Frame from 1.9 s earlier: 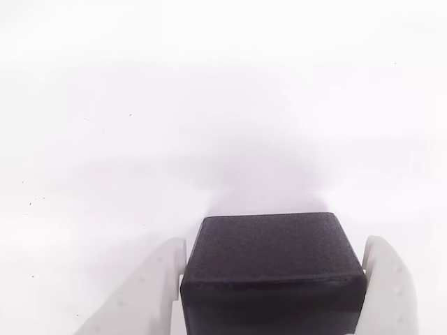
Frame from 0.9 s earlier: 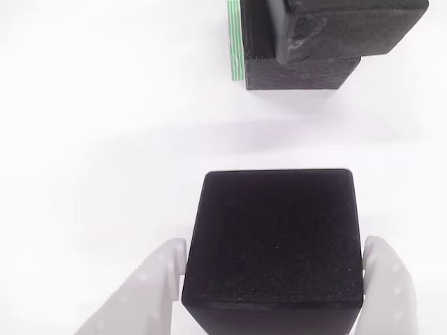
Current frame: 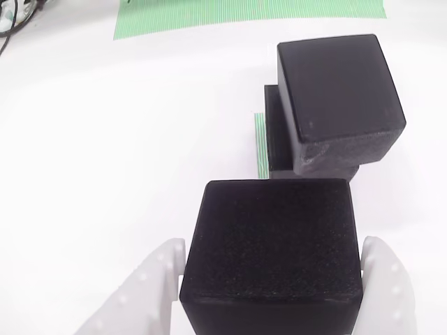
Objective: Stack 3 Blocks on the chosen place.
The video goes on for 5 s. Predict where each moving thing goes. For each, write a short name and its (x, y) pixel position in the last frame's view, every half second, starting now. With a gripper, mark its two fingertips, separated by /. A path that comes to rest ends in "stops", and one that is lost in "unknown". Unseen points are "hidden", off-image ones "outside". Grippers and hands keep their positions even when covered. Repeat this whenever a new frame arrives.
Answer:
black cube block: (273, 265) (272, 270) (272, 276) (272, 277) (272, 278) (272, 278) (272, 278) (272, 278) (272, 278) (273, 299) (275, 321)
white robot gripper: (179, 239)/(371, 237) (178, 239)/(370, 237) (178, 239)/(370, 237) (178, 239)/(370, 237) (178, 239)/(370, 237) (178, 239)/(370, 237) (178, 239)/(370, 237) (178, 239)/(370, 237) (178, 239)/(370, 237) (179, 239)/(381, 238) (180, 239)/(391, 239)

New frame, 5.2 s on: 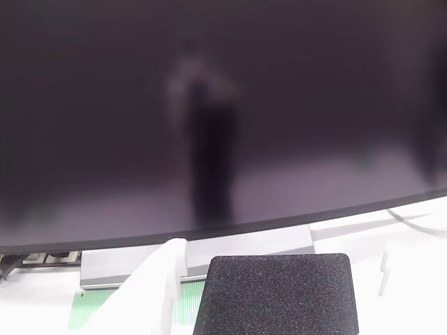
black cube block: (277, 327) (282, 302) (287, 277) (272, 267) (257, 257) (195, 264) (126, 275) (158, 257) (190, 240) (249, 231) (323, 236)
white robot gripper: (180, 239)/(393, 239) (180, 240)/(325, 238) (180, 240)/(256, 237) (180, 240)/(242, 239) (180, 240)/(227, 240) (180, 240)/(222, 240) stops

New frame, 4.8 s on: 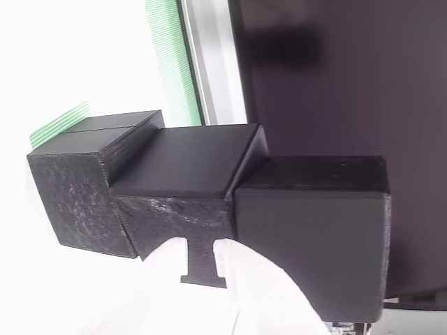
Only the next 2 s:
black cube block: (309, 233) (342, 241) (344, 237) (345, 233) (346, 230)

